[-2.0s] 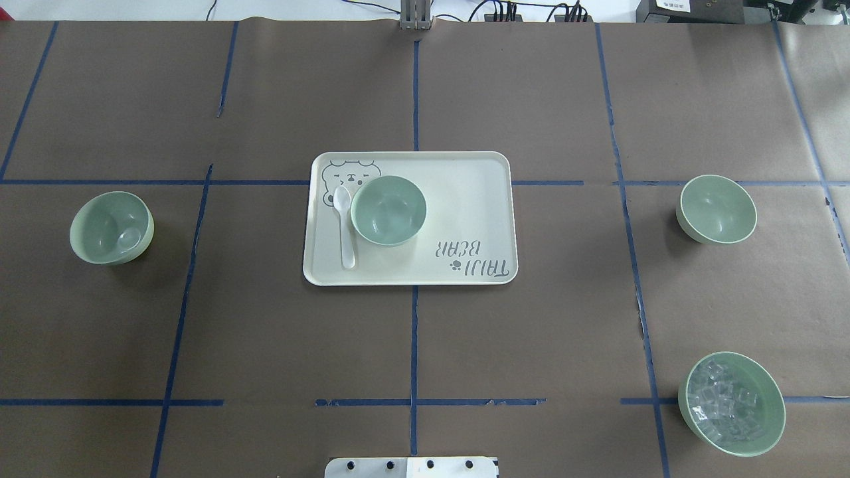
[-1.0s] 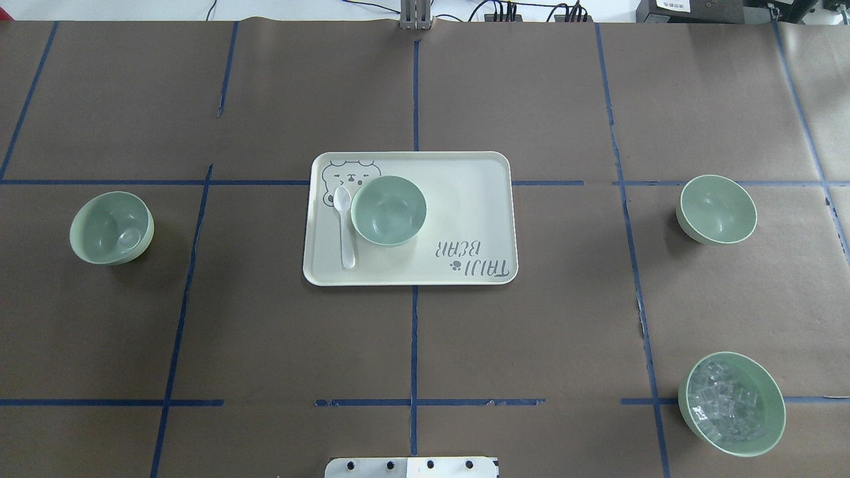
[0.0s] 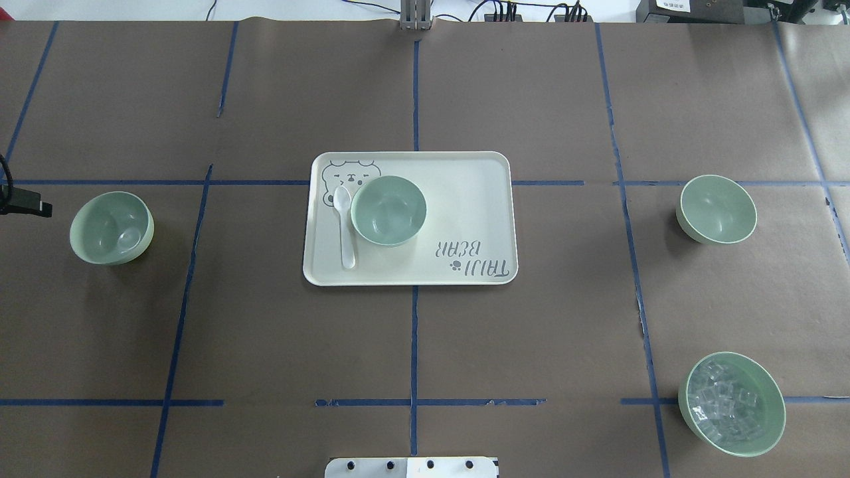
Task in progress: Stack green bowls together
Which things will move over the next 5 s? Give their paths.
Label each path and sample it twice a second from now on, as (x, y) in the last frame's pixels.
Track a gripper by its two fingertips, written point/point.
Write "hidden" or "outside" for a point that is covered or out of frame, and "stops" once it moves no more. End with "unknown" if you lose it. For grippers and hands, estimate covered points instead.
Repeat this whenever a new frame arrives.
empty green bowl: (112, 228) (112, 228) (112, 228) (114, 227) (123, 219) (134, 205) (157, 181) (190, 153) (250, 136) (316, 151) (347, 166)
empty green bowl: (716, 210) (716, 210) (716, 210) (716, 210) (716, 210) (716, 210) (716, 210) (716, 210) (709, 212) (707, 200) (704, 187)
robot's left gripper: outside/(48, 210) (33, 229)/(80, 226) (55, 234)/(96, 232) (82, 229)/(96, 229) (91, 232)/(93, 232) (100, 216)/(103, 216) (137, 186)/(139, 185) (161, 165)/(164, 164) (217, 155)/(220, 154) (295, 176)/(297, 175) (350, 203)/(353, 202)
robot's right gripper: outside outside outside outside (811, 188)/outside (759, 206)/(807, 210) (733, 215)/(779, 218) (723, 216)/(761, 218) (733, 221)/(736, 221) (731, 205)/(733, 205) (723, 182)/(725, 182)

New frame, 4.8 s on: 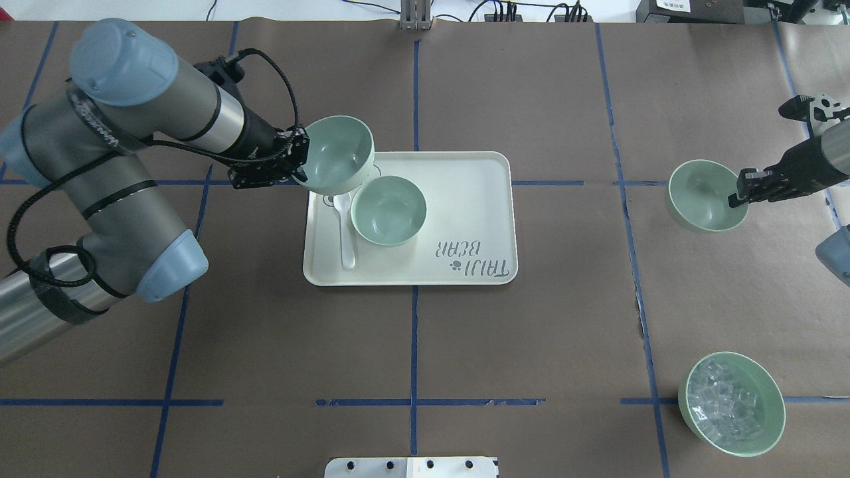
empty green bowl: (332, 155) (363, 177) (390, 197) (389, 203) stops
empty green bowl: (707, 197) (700, 178) (694, 160) (692, 156) (687, 151) (648, 149) (559, 157) (469, 165) (411, 173) (401, 181) (392, 189)
robot's left gripper: (329, 188)/(331, 186) (356, 212)/(359, 210) (355, 215)/(357, 214) (354, 218)/(357, 216) (338, 218)/(365, 202) (312, 197)/(356, 171) (257, 160)/(308, 140) (181, 138)/(235, 127) (106, 122)/(163, 119) (73, 115)/(131, 115) (69, 118)/(127, 118)
robot's right gripper: (725, 192)/(727, 192) (720, 176)/(722, 176) (715, 170)/(717, 171) (714, 168)/(716, 169) (713, 168)/(715, 168) (683, 157)/(685, 157) (591, 156)/(593, 157) (496, 161)/(498, 162) (441, 196)/(444, 197) (427, 208)/(429, 209) (424, 205)/(427, 206)

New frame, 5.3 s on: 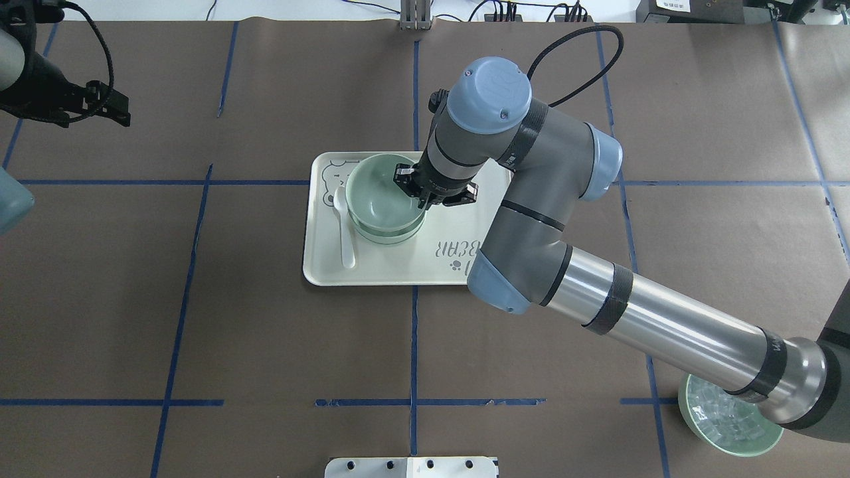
robot's left gripper: (68, 121)/(125, 121) (67, 121)/(124, 121) (54, 120)/(111, 120) outside/(43, 129) outside outside outside stops
robot's right gripper: (423, 203)/(426, 204) (409, 199)/(438, 207) (422, 178)/(473, 192) (523, 163)/(575, 167) (677, 161)/(728, 154) (831, 175)/outside outside outside outside outside outside

